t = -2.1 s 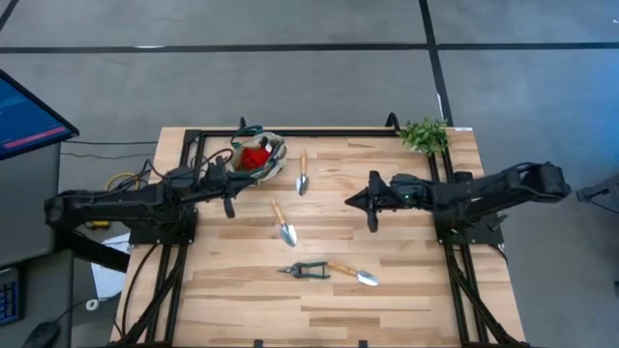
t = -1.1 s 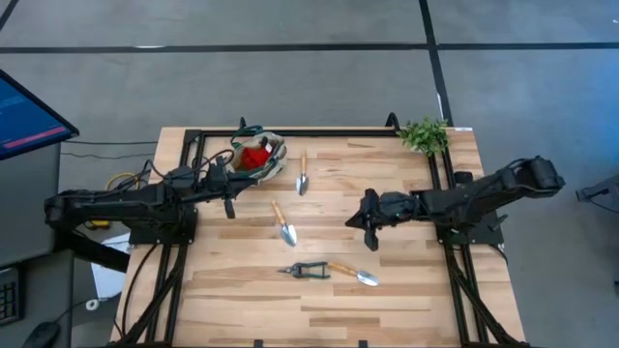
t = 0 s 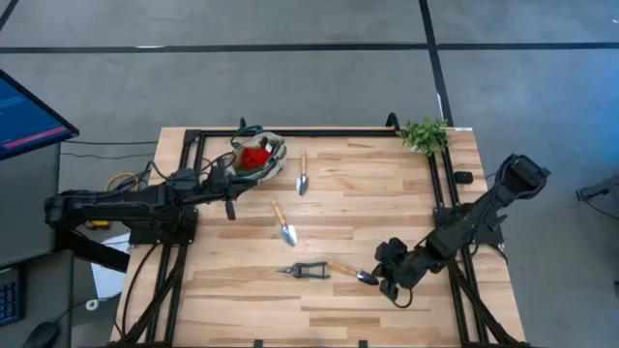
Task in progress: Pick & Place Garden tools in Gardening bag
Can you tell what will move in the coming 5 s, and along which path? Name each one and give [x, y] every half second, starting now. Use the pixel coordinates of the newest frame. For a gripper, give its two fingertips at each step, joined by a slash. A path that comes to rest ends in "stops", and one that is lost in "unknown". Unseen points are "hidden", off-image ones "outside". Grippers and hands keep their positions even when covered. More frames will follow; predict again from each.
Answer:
robot's right gripper: [372, 275]/[372, 275] [354, 283]/[354, 283] [351, 278]/[353, 268] [350, 279]/[351, 269] [348, 277]/[349, 271] [349, 279]/[349, 272] [347, 279]/[347, 273] [352, 275]/[353, 271] [360, 248]/[360, 244] [347, 203]/[347, 199] [324, 178]/[323, 175]

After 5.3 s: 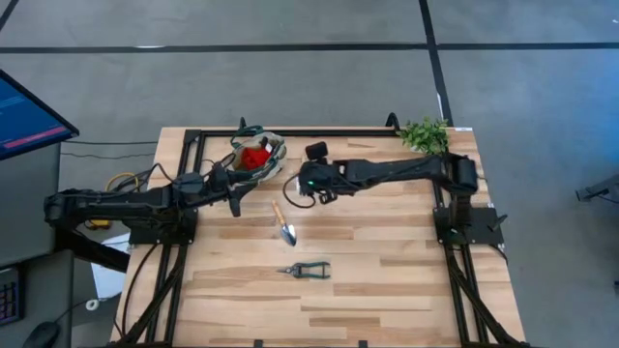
wooden-handled trowel: hidden hidden hidden [305, 198] [303, 201] [302, 202] [301, 201] [300, 199] [298, 197] [289, 193] [278, 190]
robot's left gripper: [252, 176]/[256, 184] [253, 176]/[256, 184] [254, 179]/[260, 189] [272, 189]/[275, 201] [283, 203]/[285, 215] [284, 205]/[285, 212] [284, 207]/[285, 210] [284, 207]/[285, 209] [283, 207]/[283, 209] [276, 200]/[276, 203] [267, 196]/[268, 199]
robot's right gripper: [312, 168]/[311, 165] [308, 153]/[307, 150] [302, 177]/[301, 174] [298, 198]/[297, 195] [298, 201]/[297, 199] [296, 202]/[294, 200] [296, 202]/[294, 199] [298, 200]/[295, 193] [314, 194]/[310, 183] [327, 190]/[327, 182] [320, 196]/[320, 195]

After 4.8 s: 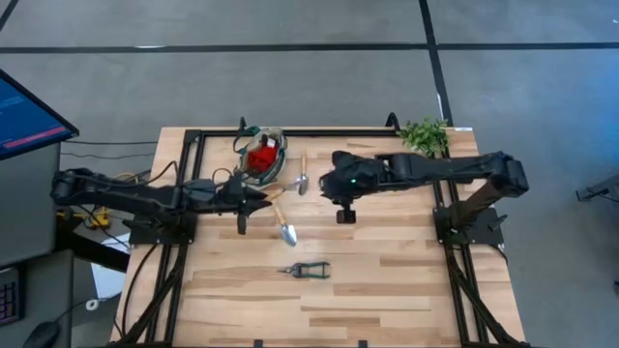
wooden-handled trowel: [282, 190] [272, 189] [272, 189] [272, 190] [272, 191] [272, 191] [272, 191] [272, 191] [273, 186] [275, 177] [274, 172]
robot's left gripper: [271, 197]/[271, 200] [265, 195]/[265, 198] [265, 195]/[265, 198] [265, 198]/[265, 201] [265, 199]/[265, 202] [265, 201]/[265, 204] [265, 200]/[265, 204] [261, 193]/[261, 202] [253, 189]/[253, 200] stops
robot's right gripper: [321, 195]/[321, 191] [316, 194]/[316, 193] [308, 189]/[308, 189] [294, 185]/[294, 183] [285, 197]/[283, 178] [280, 188]/[279, 180] [280, 184]/[280, 183] [280, 184]/[280, 184] [276, 178]/[276, 178] [278, 165]/[278, 165] [274, 162]/[274, 162]

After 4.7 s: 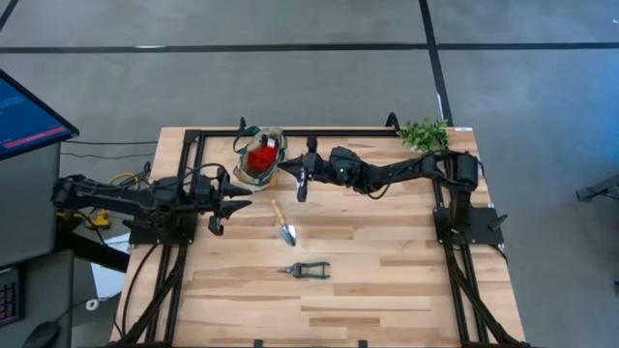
wooden-handled trowel: [277, 173] [272, 172] [270, 177] stops
robot's left gripper: [252, 193]/[251, 200] [252, 193]/[251, 200] [252, 193]/[251, 200] [252, 193]/[251, 200] [252, 193]/[251, 200] [252, 193]/[251, 200] [252, 193]/[251, 200] [252, 193]/[251, 200] [252, 193]/[252, 200] [258, 202]/[258, 206] [258, 215]/[258, 216]
robot's right gripper: [277, 165]/[277, 165] [274, 162]/[274, 162] [271, 169]/[271, 169] [264, 173]/[264, 173] [262, 176]/[262, 176] [264, 173]/[264, 172] [261, 176]/[265, 164] [283, 171]/[284, 163] [303, 185]/[303, 184] [311, 200]/[311, 200] [319, 227]/[319, 227]

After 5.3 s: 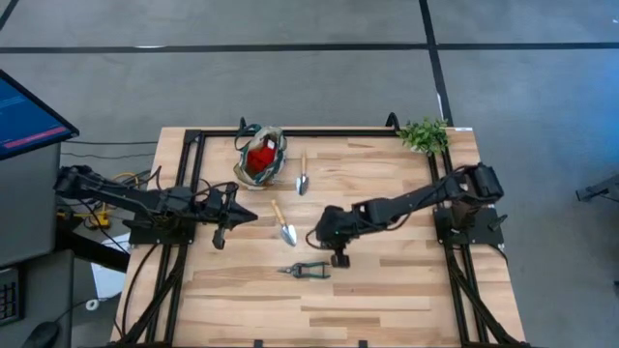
green-handled pruning shears: [307, 271] [307, 271] [307, 271] [307, 271] [308, 265] [309, 249] [309, 205] [304, 175] [299, 167] [295, 165] [292, 164]
robot's left gripper: [257, 217]/[257, 217] [257, 219]/[257, 219] [254, 228]/[254, 228] [254, 229]/[254, 229] [254, 229]/[254, 229] [254, 229]/[254, 229] [255, 220]/[255, 220] [256, 187]/[257, 190] [266, 166]/[271, 175] [283, 161]/[290, 173] [286, 156]/[292, 168]
robot's right gripper: [321, 247]/[321, 246] [323, 262]/[322, 251] [316, 265]/[315, 257] [318, 268]/[318, 260] [318, 262]/[318, 261] [318, 249]/[318, 248] [327, 199]/[328, 198] [320, 171]/[320, 170] [315, 155]/[315, 154] [309, 157]/[310, 156] [306, 161]/[307, 160]

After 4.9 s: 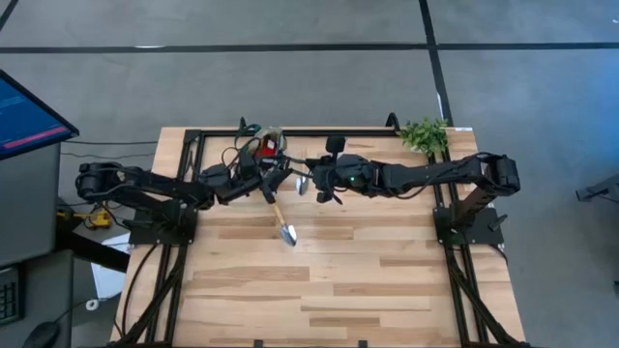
green-handled pruning shears: [292, 164] [290, 163] [289, 162] [287, 160] [264, 156] [252, 159] [247, 162] [244, 164] stops
robot's left gripper: [286, 157]/[292, 168] [287, 159]/[290, 165] [288, 161]/[289, 162] [283, 158]/[283, 159] [265, 149]/[265, 149] [254, 144]/[255, 144] [248, 147]/[249, 147] [253, 149]/[260, 155] [245, 135]/[254, 142] [239, 142]/[240, 142] [228, 152]/[228, 152]
robot's right gripper: [306, 161]/[307, 160] [306, 160]/[306, 159] [306, 160]/[306, 159] [309, 158]/[310, 154] [331, 148]/[332, 145] [340, 153]/[341, 149] [337, 151]/[338, 148] [337, 152]/[338, 148] [327, 160]/[329, 157] [319, 184]/[319, 180] [309, 205]/[309, 205]

